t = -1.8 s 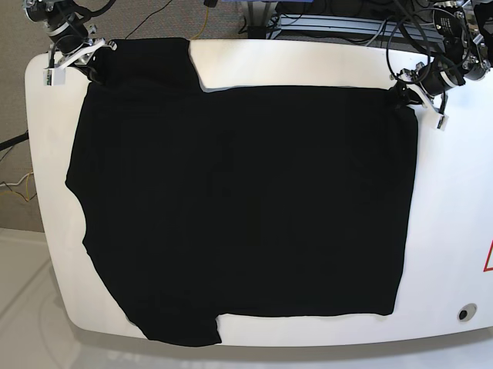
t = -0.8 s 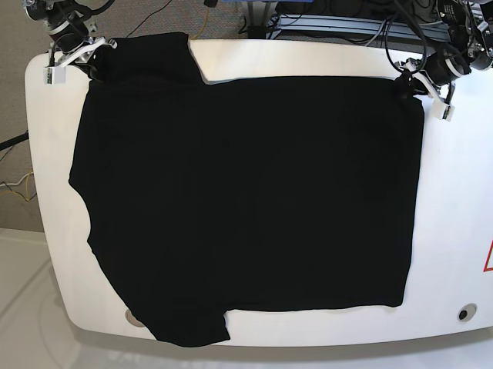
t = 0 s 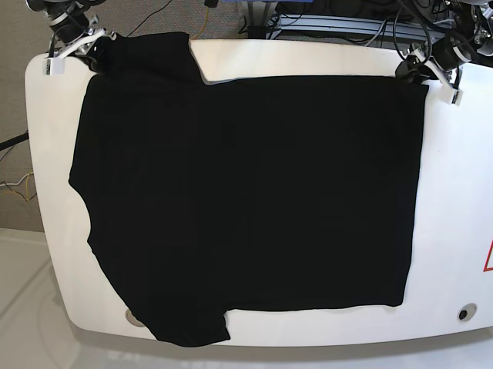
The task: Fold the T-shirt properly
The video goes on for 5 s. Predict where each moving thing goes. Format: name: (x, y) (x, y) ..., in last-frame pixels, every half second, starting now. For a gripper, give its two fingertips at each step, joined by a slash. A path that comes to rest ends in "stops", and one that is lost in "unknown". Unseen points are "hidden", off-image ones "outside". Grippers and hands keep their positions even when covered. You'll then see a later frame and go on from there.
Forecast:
robot's left gripper: (409, 83)/(401, 81) (409, 83)/(401, 82) (415, 69)/(408, 68) (419, 71)/(411, 70) (420, 72)/(412, 71) (418, 69)/(409, 69) (419, 71)/(409, 70) (421, 77)/(412, 76) (422, 77)/(407, 77) (424, 80)/(407, 79) (418, 81)/(407, 80)

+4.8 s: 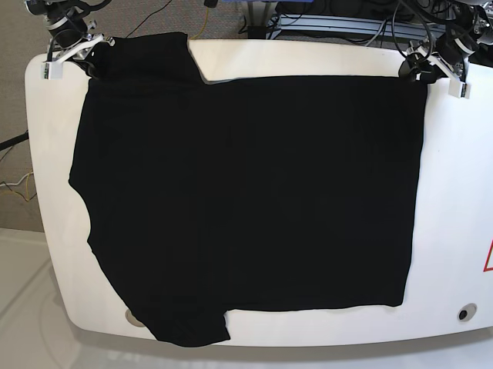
robot's left gripper: (423, 81)/(405, 80) (418, 81)/(404, 79) (419, 82)/(401, 81) (420, 85)/(405, 84) (416, 89)/(409, 88) (423, 91)/(404, 90) (416, 90)/(401, 89) (412, 89)/(407, 89) (416, 90)/(401, 89) (411, 89)/(405, 89) (407, 88)/(407, 88)

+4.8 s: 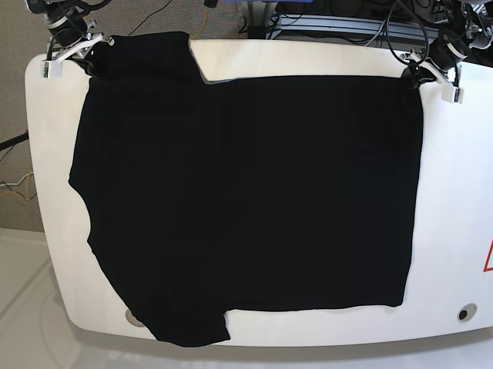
black T-shirt: (240, 186) (240, 186) (241, 185) (247, 177) (249, 174) (249, 174) (247, 178) (246, 187) (250, 203) (252, 211) (253, 215)
robot's left gripper: (407, 88)/(407, 88) (409, 90)/(409, 90) (414, 87)/(414, 87) (416, 68)/(415, 68) (418, 71)/(418, 71) (419, 72)/(419, 72) (423, 78)/(423, 78) (427, 123)/(427, 123) (434, 155)/(433, 155) (435, 161)/(435, 161) (435, 174)/(435, 174)
robot's right gripper: (101, 76)/(100, 76) (102, 76)/(101, 76) (101, 73)/(99, 73) (101, 68)/(100, 68) (99, 69)/(98, 69) (98, 63)/(97, 63) (99, 63)/(99, 63) (100, 93)/(99, 93) (98, 133)/(97, 133) (113, 153)/(112, 153) (116, 177)/(115, 177)

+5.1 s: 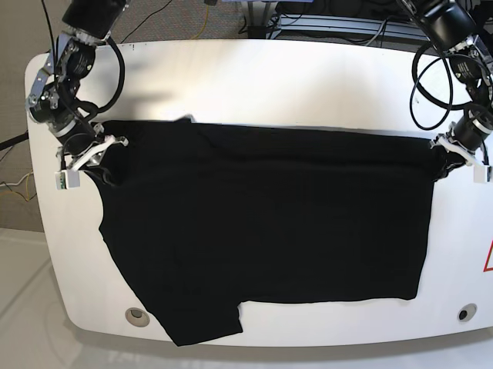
robot's left gripper: (436, 178)/(436, 178) (436, 183)/(436, 183) (429, 187)/(428, 187) (428, 192)/(428, 192) (435, 193)/(427, 195) (440, 196)/(423, 199) (459, 188)/(443, 190) (462, 178)/(444, 180) (458, 149)/(439, 148) (455, 144)/(436, 145) (454, 149)/(436, 151)
robot's right gripper: (116, 183)/(115, 183) (118, 186)/(117, 186) (128, 203)/(127, 203) (130, 201)/(130, 201) (128, 200)/(123, 200) (130, 209)/(103, 210) (108, 185)/(83, 184) (91, 158)/(66, 155) (107, 144)/(82, 143) (117, 155)/(94, 153) (121, 159)/(111, 158)

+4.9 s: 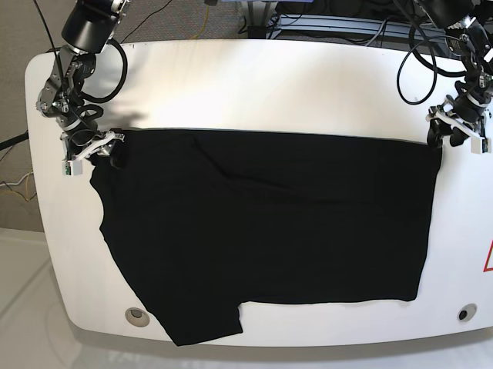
black T-shirt: (253, 219) (252, 218) (251, 217) (246, 212) (243, 210) (239, 205) (234, 197) stops
robot's left gripper: (453, 147)/(435, 149) (454, 148)/(437, 149) (429, 150)/(420, 150) (426, 148)/(425, 148) (429, 136)/(428, 136) (427, 116)/(427, 116) (428, 91)/(427, 91) (428, 92)/(424, 91) (426, 99)/(419, 96) (434, 124)/(416, 120) (441, 119)/(427, 117)
robot's right gripper: (124, 162)/(107, 160) (115, 157)/(113, 157) (113, 155)/(111, 155) (113, 148)/(111, 148) (106, 149)/(104, 149) (108, 130)/(106, 130) (107, 110)/(105, 111) stops

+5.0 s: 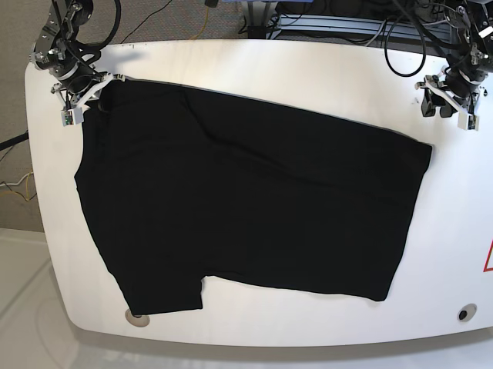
robot's left gripper: (441, 119)/(427, 117) (437, 135)/(417, 134) (422, 147)/(403, 144) (421, 150)/(402, 147) (415, 150)/(406, 149) (421, 149)/(421, 149) (431, 145)/(420, 144) (427, 136)/(422, 135) (413, 114)/(413, 114) (430, 144)/(417, 144) (429, 147)/(418, 147)

